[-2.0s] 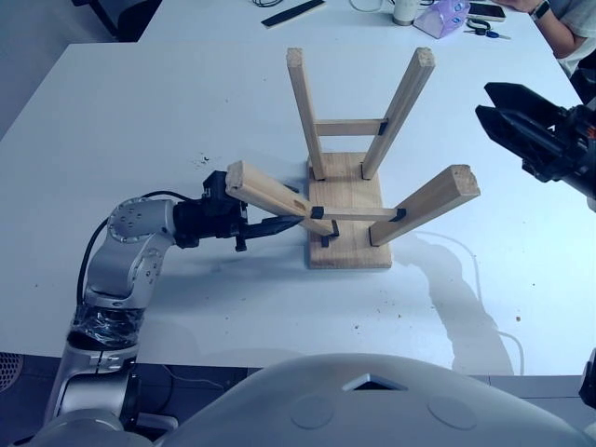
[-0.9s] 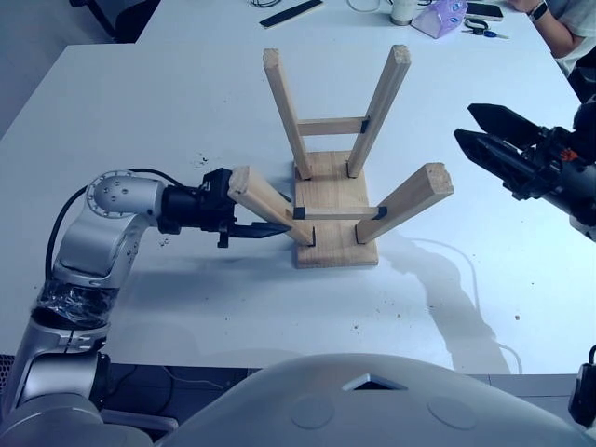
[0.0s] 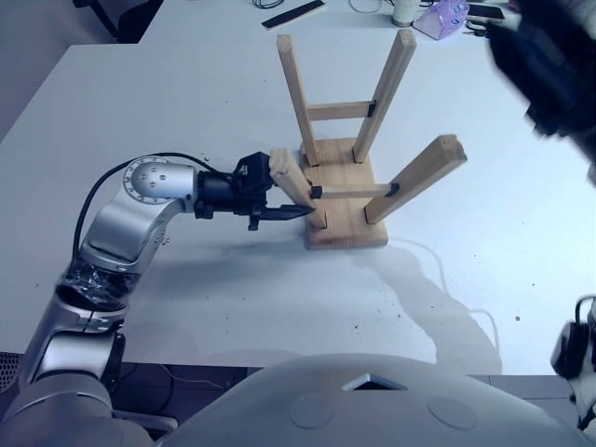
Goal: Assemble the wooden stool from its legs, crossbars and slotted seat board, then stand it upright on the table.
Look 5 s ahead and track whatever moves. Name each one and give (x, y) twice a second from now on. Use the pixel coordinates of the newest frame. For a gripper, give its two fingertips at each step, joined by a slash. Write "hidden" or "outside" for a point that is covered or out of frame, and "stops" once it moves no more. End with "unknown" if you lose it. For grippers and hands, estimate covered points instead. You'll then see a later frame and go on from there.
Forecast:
wooden stool: (347, 156) (351, 144) (348, 143) (335, 136) (334, 138) (339, 145) (341, 150) (343, 150) (344, 156) (349, 170) (350, 170)
wooden stool leg: (300, 191) (309, 177) (309, 175) (297, 165) (306, 169) (330, 179) (356, 186) (363, 187) (378, 190) (414, 193) (419, 176)
left gripper: (315, 210)/(308, 183) (325, 196)/(317, 170) (325, 193)/(318, 168) (312, 183)/(306, 158) (315, 196)/(306, 169) (317, 219)/(308, 191) (313, 238)/(304, 210) (265, 186)/(250, 168) (267, 175)/(253, 156) (272, 218)/(263, 194) (268, 223)/(257, 199)
right gripper: (487, 30)/(510, 0) (317, 133)/(350, 115) (368, 0)/(410, 0) (383, 95)/(421, 77) (412, 136)/(452, 112) (427, 152)/(470, 128) (429, 175)/(470, 151) (414, 208)/(448, 181) (402, 220)/(432, 191) (405, 220)/(436, 190) (412, 231)/(440, 198)

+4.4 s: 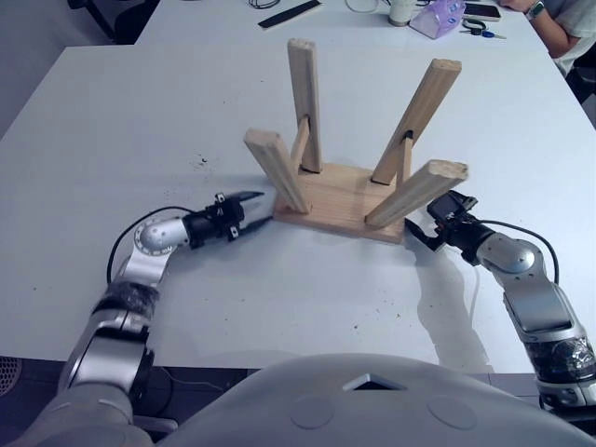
wooden stool: (349, 170) (350, 170) (350, 170) (350, 170) (346, 177) (342, 189) (342, 193) (342, 194) (342, 193) (352, 166) (343, 133)
wooden stool leg: (413, 197) (418, 180) (423, 163) (427, 145) (410, 140) (400, 147) (398, 153) (399, 154) (398, 153) (409, 122) (387, 116)
left gripper: (273, 217)/(264, 193) (269, 222)/(258, 198) (265, 227)/(252, 203) (264, 236)/(250, 210) (256, 231)/(243, 203) (249, 230)/(238, 202) (247, 240)/(235, 215) (259, 247)/(250, 224) (266, 250)/(258, 229) (262, 234)/(252, 210) (262, 188)/(249, 162)
right gripper: (404, 218)/(435, 188) (410, 229)/(440, 197) (417, 240)/(444, 205) (428, 242)/(456, 204) (435, 234)/(467, 192) (434, 232)/(464, 190) (426, 245)/(453, 212) (410, 251)/(433, 221) (404, 254)/(426, 224) (431, 237)/(457, 205) (440, 167)/(479, 132)

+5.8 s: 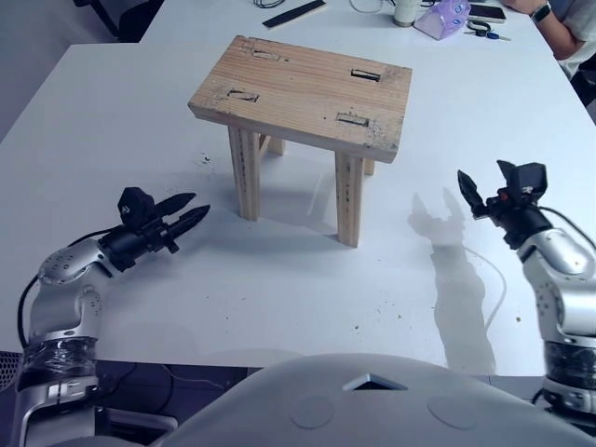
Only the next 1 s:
wooden stool: (304, 127) (318, 128) (329, 129)
wooden stool leg: (367, 128) (374, 125) (379, 123)
left gripper: (210, 206)/(196, 194) (240, 177)/(227, 166) (255, 169)/(240, 162)
right gripper: (458, 170)/(497, 160) (444, 167)/(480, 166) (440, 160)/(476, 160)

